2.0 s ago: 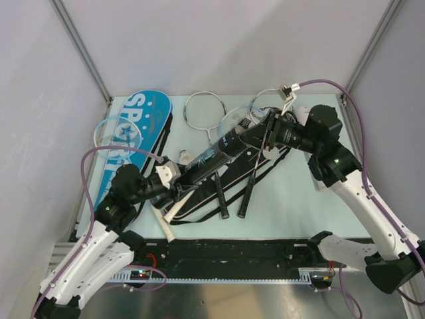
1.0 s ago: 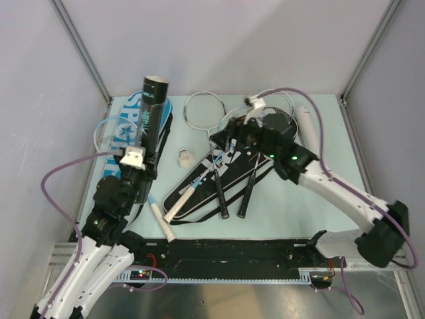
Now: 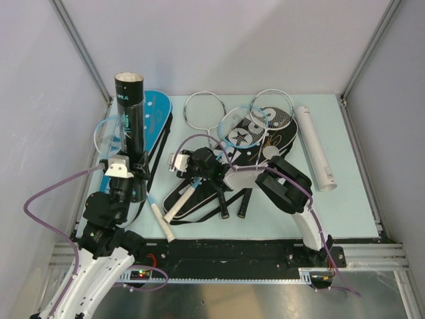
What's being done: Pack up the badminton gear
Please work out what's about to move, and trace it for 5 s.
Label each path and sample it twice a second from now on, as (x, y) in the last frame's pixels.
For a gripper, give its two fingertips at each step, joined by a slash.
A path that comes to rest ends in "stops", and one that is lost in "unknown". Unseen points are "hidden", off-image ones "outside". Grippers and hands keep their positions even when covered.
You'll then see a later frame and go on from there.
black shuttlecock tube: (133, 138) (141, 140) (149, 141) (169, 149) (189, 161) (194, 168) (194, 169) (194, 169) (196, 169) (195, 167) (190, 163)
white shuttlecock: (182, 161) (186, 150) (190, 139) (224, 121) (268, 120) (261, 137) (251, 142) (241, 148) hidden hidden hidden
robot's left gripper: (127, 148)/(146, 150) (133, 147)/(152, 151) (137, 147)/(156, 152) (164, 152)/(179, 163) (179, 161)/(189, 175) (183, 164)/(191, 180) (185, 165)/(192, 181) (184, 165)/(192, 181) (184, 165)/(191, 181) (183, 164)/(191, 179) (176, 160)/(186, 175)
robot's right gripper: (185, 167)/(188, 155) (186, 156)/(186, 156) (185, 141)/(185, 141) (242, 106)/(242, 106) (280, 117)/(280, 117) (271, 134)/(271, 134) (248, 146)/(248, 146) (241, 148)/(241, 148) (235, 151)/(235, 151) (243, 146)/(250, 146) (273, 136)/(281, 139)

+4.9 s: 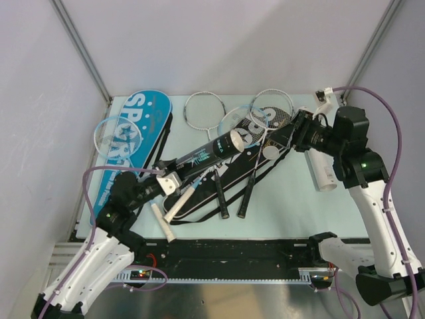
black shuttlecock tube: (192, 163) (185, 163) (181, 162) (180, 162) (180, 162) (181, 162) (182, 162) (183, 162) (185, 163) (195, 169) (199, 172)
round white tube lid: (271, 152) (271, 152) (271, 152) (272, 155) (271, 157) (271, 158) (271, 158) (270, 154) (268, 141) (263, 135) (257, 149)
robot's right gripper: (268, 135)/(276, 136) (278, 150)/(283, 153) (277, 154)/(281, 158) (276, 157)/(276, 157) (277, 152)/(277, 152) (272, 151)/(277, 153) (276, 156)/(280, 157) (277, 157)/(277, 157) (277, 144)/(277, 144) (268, 135)/(268, 135) (263, 150)/(263, 150)

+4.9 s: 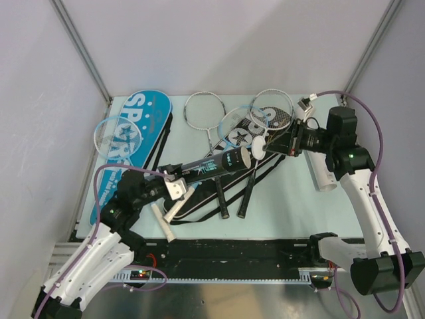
black shuttlecock tube: (199, 171) (200, 173) (200, 173) (200, 174) (200, 174) (201, 173) (200, 174) (199, 175) (193, 180) (187, 188) (184, 190)
round white tube lid: (258, 148) (250, 161) (249, 164) (249, 164) (249, 162) (250, 159) (247, 157) (245, 155) (237, 159) (231, 162) (228, 164)
robot's left gripper: (183, 166)/(190, 182) (184, 167)/(190, 183) (184, 168)/(190, 184) (185, 169)/(190, 186) (185, 169)/(190, 186) (185, 169)/(191, 185) (186, 169)/(193, 185) (184, 175)/(190, 190) (180, 182)/(186, 197) (178, 187)/(184, 202) (176, 188)/(183, 202)
robot's right gripper: (264, 147)/(264, 147) (252, 163)/(252, 163) (256, 162)/(256, 162) (253, 164)/(253, 164) (251, 163)/(254, 163) (246, 159)/(250, 159) (251, 151)/(256, 151) (246, 151)/(252, 150) (239, 157)/(245, 154) (233, 158)/(237, 156) (231, 156)/(235, 153)

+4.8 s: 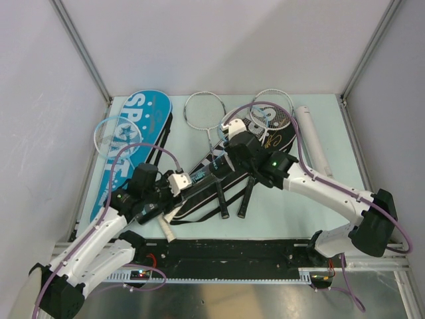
black shuttlecock tube: (186, 188) (182, 193) (185, 188) (195, 175) (199, 168) stops
round white tube lid: (229, 162) (226, 166) (230, 162) (239, 151) (244, 146) (243, 148) stops
robot's left gripper: (176, 189)/(183, 203) (173, 193)/(180, 207) (173, 193)/(179, 207) (185, 170)/(191, 185) stops
robot's right gripper: (231, 158)/(236, 156) (230, 161)/(234, 158) (228, 165)/(233, 163) (248, 144)/(253, 143) (264, 142)/(269, 140) (249, 146)/(252, 144) (239, 148)/(241, 146) (247, 145)/(250, 141) (240, 148)/(242, 146) (244, 147)/(247, 144) (241, 149)/(243, 147)

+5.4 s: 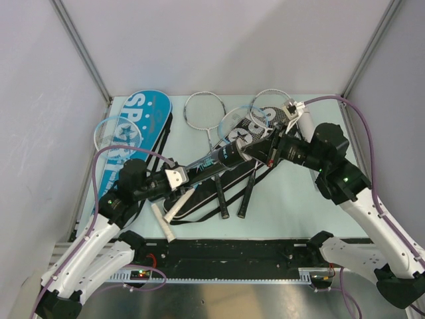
black shuttlecock tube: (199, 169) (199, 169) (199, 169) (199, 170) (199, 170) (198, 170) (198, 171) (198, 171) (199, 171) (197, 174) (193, 179)
robot's left gripper: (187, 169)/(193, 186) (187, 169)/(193, 185) (187, 169)/(193, 185) (187, 170)/(193, 186) (187, 170)/(193, 186) (187, 170)/(193, 186) (187, 170)/(193, 187) (186, 171)/(192, 187) (187, 170)/(193, 187) (187, 170)/(193, 186) (183, 179)/(189, 194)
robot's right gripper: (242, 148)/(242, 148) (243, 148)/(243, 148) (246, 145)/(246, 145) (239, 151)/(239, 151) (242, 150)/(242, 150) (240, 151)/(240, 151) (241, 151)/(241, 151) (240, 152)/(241, 152) (244, 148)/(246, 147) (244, 148)/(245, 148) (234, 154)/(236, 153)

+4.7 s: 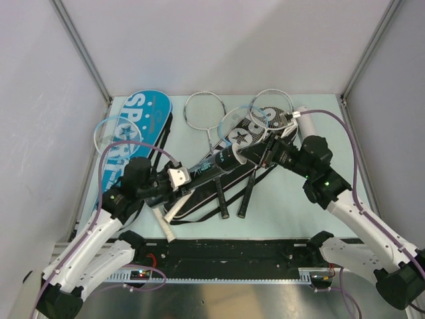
black shuttlecock tube: (195, 177) (191, 180) (195, 170) (198, 150) (198, 141) (202, 139) (208, 144) (253, 148) (278, 160) (292, 168) (302, 173)
round white tube lid: (239, 154) (236, 154) (239, 142) (230, 113) (201, 91) (198, 84) (216, 86) hidden hidden hidden hidden
white tube: (315, 149) (315, 149) (315, 149) (315, 149) (315, 149) (315, 149) (315, 149) (315, 149) (319, 148) (326, 147) (332, 148)
robot's left gripper: (186, 175)/(191, 191) (182, 180)/(188, 195) (185, 168)/(192, 183) (190, 153)/(199, 168) (204, 147)/(212, 159) (205, 154)/(214, 164) (201, 155)/(213, 171) (193, 154)/(207, 173) (185, 157)/(202, 171) (179, 157)/(198, 170) (175, 160)/(195, 168)
robot's right gripper: (237, 151)/(238, 151) (232, 153)/(234, 152) (249, 142)/(260, 143) (258, 141)/(270, 131) (216, 141)/(228, 133) (194, 145)/(204, 136) (202, 142)/(210, 135) (254, 134)/(264, 136) (281, 148)/(294, 152) (295, 157)/(309, 158) (295, 157)/(316, 159)

